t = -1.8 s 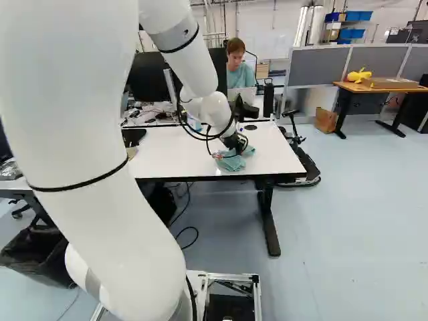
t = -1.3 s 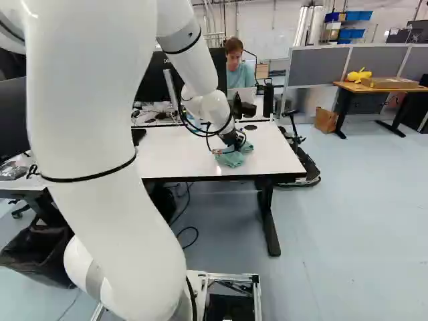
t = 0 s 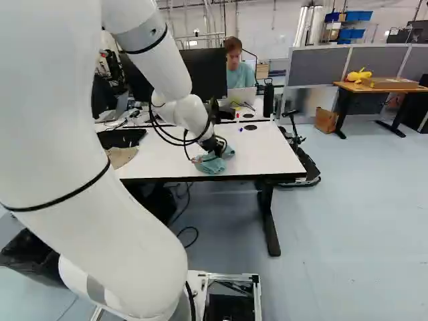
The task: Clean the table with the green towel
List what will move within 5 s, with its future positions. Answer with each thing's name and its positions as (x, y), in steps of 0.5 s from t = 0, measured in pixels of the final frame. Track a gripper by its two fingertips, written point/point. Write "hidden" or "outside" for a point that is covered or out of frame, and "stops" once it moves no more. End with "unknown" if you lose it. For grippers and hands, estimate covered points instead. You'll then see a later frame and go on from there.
green towel: (213, 161) (221, 162) (228, 163) (233, 163) (229, 159) (219, 158) (208, 158) (206, 156) (208, 152) (210, 148) (214, 143)
robot's right gripper: (218, 157)/(222, 158) (224, 161)/(228, 162) (235, 160)/(239, 162) (239, 160)/(243, 161) (234, 155)/(238, 156) (223, 153)/(227, 154) (212, 153)/(216, 154) (207, 153)/(210, 154) (208, 148)/(212, 149) (215, 142)/(218, 143) (219, 137)/(223, 138)

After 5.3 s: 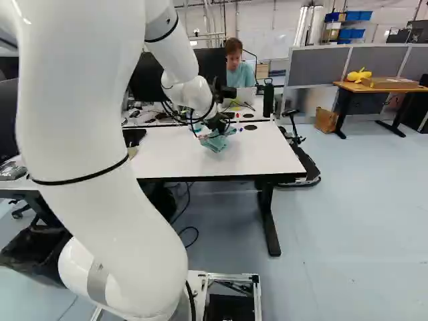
green towel: (217, 140) (220, 141) (219, 144) (219, 146) (219, 147) (223, 146) (228, 147) (225, 149) (218, 152) (219, 154) (225, 152)
robot's right gripper: (221, 135)/(225, 135) (224, 136)/(227, 137) (224, 142)/(227, 143) (224, 143)/(227, 144) (223, 146)/(226, 147) (227, 145)/(231, 146) (235, 145)/(239, 146) (229, 148)/(232, 149) (220, 151)/(223, 152) (223, 153)/(226, 154) (233, 150)/(236, 152)

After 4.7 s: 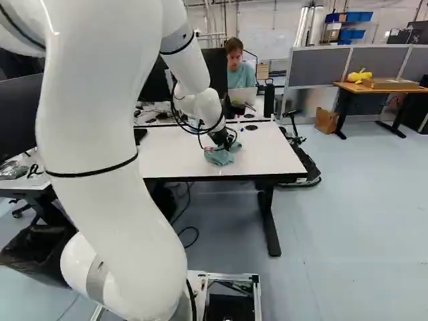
green towel: (221, 154) (227, 150) (225, 148) (219, 149) (217, 152) (216, 151) (211, 150) (203, 150) (198, 151) (196, 153) (195, 153)
robot's right gripper: (227, 152)/(230, 153) (234, 149)/(237, 150) (230, 145)/(233, 146) (222, 147)/(225, 148) (220, 152)/(224, 152) (220, 147)/(224, 148) (218, 142)/(222, 143) (209, 142)/(212, 143) (201, 146)/(205, 147) stops

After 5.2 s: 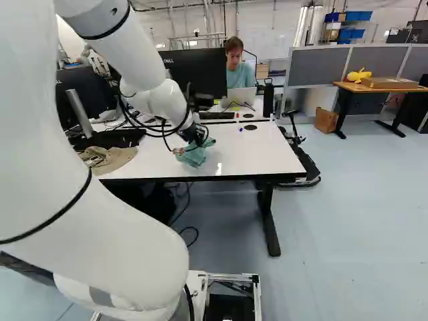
green towel: (194, 152) (185, 148) (175, 149) (166, 151) (167, 157) (170, 160) stops
robot's right gripper: (199, 147)/(203, 148) (190, 142)/(194, 143) (179, 143)/(183, 143) (169, 143)/(173, 143) (162, 143)/(176, 143) (154, 141)/(182, 141) (160, 135)/(189, 137) (171, 134)/(199, 137) (182, 134)/(210, 138) (188, 134)/(216, 138) (189, 135)/(217, 139)

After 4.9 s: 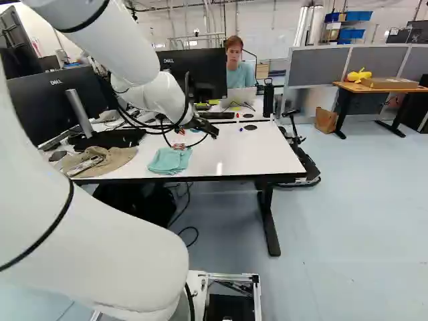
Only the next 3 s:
robot's right gripper: (189, 135)/(217, 139) (190, 137)/(217, 141) (190, 141)/(218, 144) (189, 146)/(217, 148) (186, 150)/(215, 151) (184, 153)/(213, 153) (183, 154)/(212, 154)

